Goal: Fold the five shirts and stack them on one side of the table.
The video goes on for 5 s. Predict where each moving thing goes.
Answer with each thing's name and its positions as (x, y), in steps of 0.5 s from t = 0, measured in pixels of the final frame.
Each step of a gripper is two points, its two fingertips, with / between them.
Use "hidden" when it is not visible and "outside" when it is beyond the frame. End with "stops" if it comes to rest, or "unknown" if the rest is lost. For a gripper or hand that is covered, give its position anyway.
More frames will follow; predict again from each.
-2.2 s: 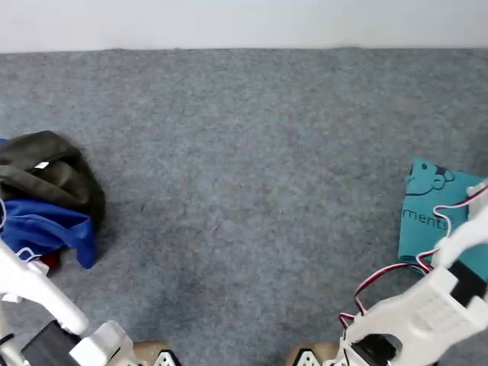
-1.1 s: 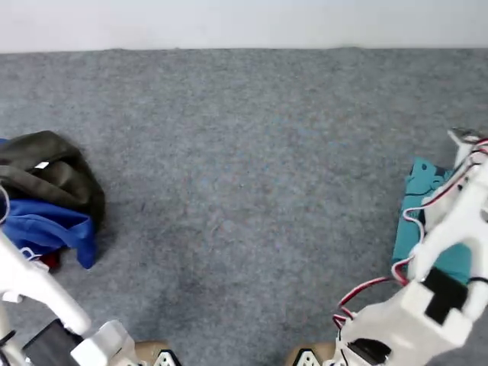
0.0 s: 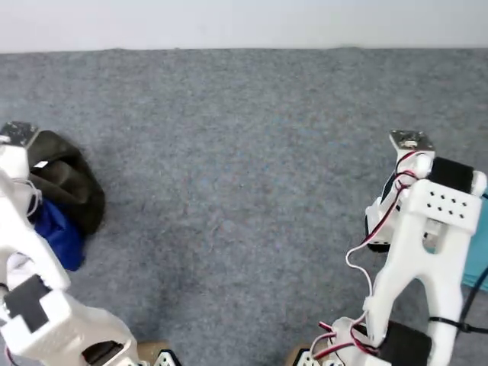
blue T-shirt: (32, 220) (33, 217) (33, 217) (33, 217) (35, 219) (30, 213) (22, 159) (74, 130) (136, 145) (178, 178) (212, 204)
dark olive T-shirt: (49, 178) (49, 178) (49, 178) (49, 178) (49, 178) (50, 178) (51, 163) hidden hidden hidden (56, 151)
left gripper: (34, 227)/(27, 227) (15, 187)/(2, 187) (51, 186)/(18, 186) (70, 220)/(34, 217) (75, 230)/(50, 230) (41, 210)/(35, 210) outside (56, 6)/(46, 6) (92, 44)/(76, 44) (151, 106)/(127, 106) (184, 160)/(154, 160)
right gripper: (374, 247)/(390, 224) (375, 246)/(392, 223) (375, 246)/(392, 223) (375, 246)/(392, 223) (375, 246)/(392, 223) (375, 246)/(392, 223) (374, 248)/(391, 225) (369, 260)/(384, 236) (358, 267)/(369, 241) (345, 265)/(351, 239) (327, 264)/(330, 239)

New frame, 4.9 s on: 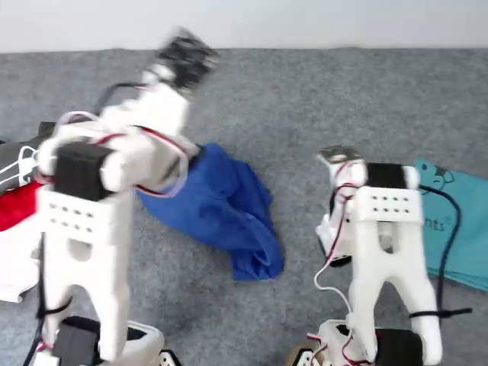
blue T-shirt: (212, 204) (212, 204) (212, 204) (216, 200) (221, 195) (226, 193) (231, 207) (233, 213) (233, 213) (236, 212) (238, 211)
left gripper: (198, 156)/(168, 156) (125, 176)/(97, 177) (51, 196)/(26, 198) (39, 197)/(14, 199) (43, 193)/(17, 194) (65, 189)/(38, 189) (160, 178)/(132, 179) (216, 174)/(192, 174) (215, 156)/(195, 158) (217, 163)/(198, 164) (229, 176)/(211, 174)
right gripper: (334, 264)/(337, 238) (300, 263)/(300, 242) (266, 263)/(262, 247) (272, 248)/(269, 235) (288, 229)/(287, 220) (303, 219)/(304, 213) (313, 245)/(313, 239) (317, 255)/(317, 249) (322, 254)/(322, 248) (327, 251)/(327, 245) (329, 249)/(329, 242)

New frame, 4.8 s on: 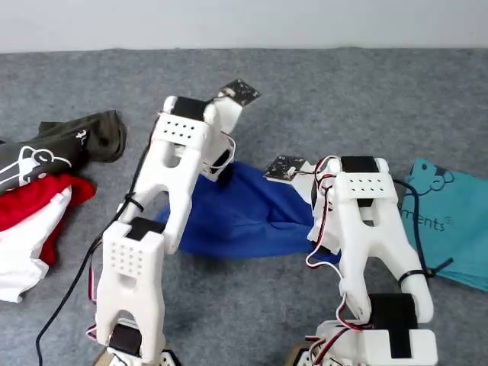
blue T-shirt: (238, 212) (238, 210) (238, 212) (239, 211) (231, 211) (223, 211) (211, 211) (196, 213) (187, 213) (185, 216) (182, 214)
left gripper: (227, 181)/(209, 178) (232, 168)/(215, 168) (231, 175)/(217, 175) (224, 169)/(218, 169) (183, 170)/(177, 171) (142, 171)/(135, 172) (110, 174)/(104, 175) (86, 179)/(80, 180) (72, 181)/(66, 183) (72, 180)/(66, 182) (71, 174)/(65, 175)
right gripper: (329, 249)/(329, 242) (329, 249)/(329, 242) (329, 249)/(329, 242) (329, 249)/(329, 242) (328, 253)/(329, 242) (327, 257)/(328, 241) (308, 265)/(307, 246) (278, 275)/(272, 255) (252, 280)/(244, 260) (242, 279)/(235, 265) (256, 259)/(253, 253)

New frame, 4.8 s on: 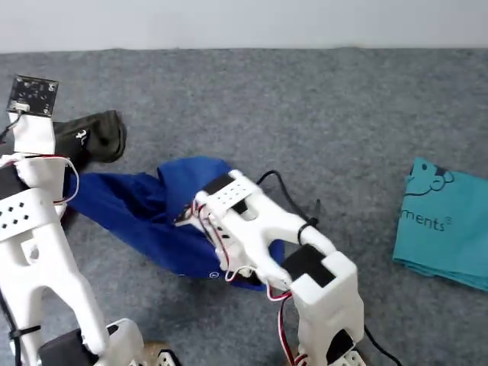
blue T-shirt: (181, 220) (184, 206) (186, 192) (162, 159) (193, 166) (181, 186) (184, 212) (161, 213) (187, 213) (212, 212) (228, 201)
left gripper: (72, 179)/(66, 181) (70, 165)/(64, 167) (69, 151)/(61, 152) (17, 116)/(12, 121) outside outside outside outside outside outside (120, 76)/(115, 77)
right gripper: (242, 279)/(239, 273) (276, 228)/(274, 222) (309, 178)/(309, 172) (346, 130)/(345, 124) (376, 103)/(375, 97) (470, 79)/(471, 72) outside (444, 150)/(445, 143) (412, 143)/(414, 137) (380, 137)/(383, 132) (363, 114)/(366, 110)

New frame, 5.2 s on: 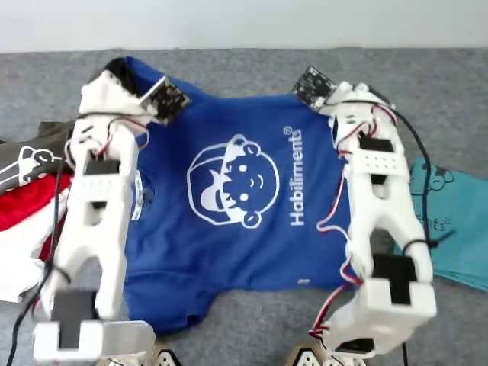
blue T-shirt: (229, 191) (230, 169) (226, 165) (227, 192) (227, 220) (227, 223) stops
left gripper: (124, 59)/(118, 59) (127, 34)/(120, 34) (119, 15)/(113, 17) (129, 99)/(123, 101) (139, 183)/(133, 185) (139, 229)/(133, 230) (141, 264)/(136, 265) (145, 279)/(140, 281) (141, 274)/(133, 261) (139, 232)/(124, 224) (147, 199)/(132, 199)
right gripper: (364, 96)/(368, 91) (354, 58)/(360, 54) (355, 66)/(361, 62) (352, 130)/(355, 125) (349, 194)/(349, 188) (346, 223)/(346, 217) (349, 225)/(348, 215) (349, 227)/(348, 212) (353, 220)/(351, 203) (349, 199)/(347, 183) (335, 179)/(332, 169)

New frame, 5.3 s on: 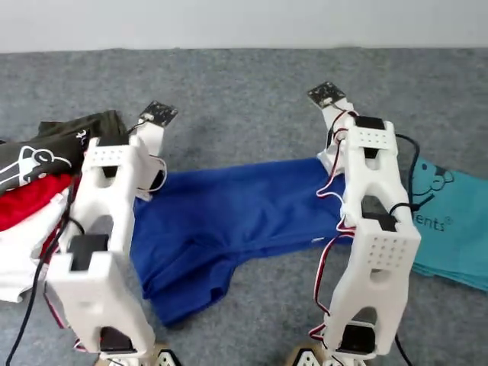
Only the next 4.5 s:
left gripper: (151, 195)/(142, 197) (136, 178)/(124, 180) (91, 178)/(76, 180) (26, 197)/(11, 199) (21, 200)/(7, 201) (18, 201)/(5, 203) (18, 201)/(5, 203) (18, 201)/(5, 203) (21, 204)/(7, 206) (21, 204)/(8, 206)
right gripper: (334, 172)/(332, 166) (329, 181)/(327, 173) (304, 195)/(301, 185) (246, 220)/(241, 209) (209, 242)/(205, 235) (192, 250)/(188, 244) (204, 235)/(200, 229) (217, 220)/(212, 213) (217, 218)/(213, 212) (182, 235)/(178, 229)

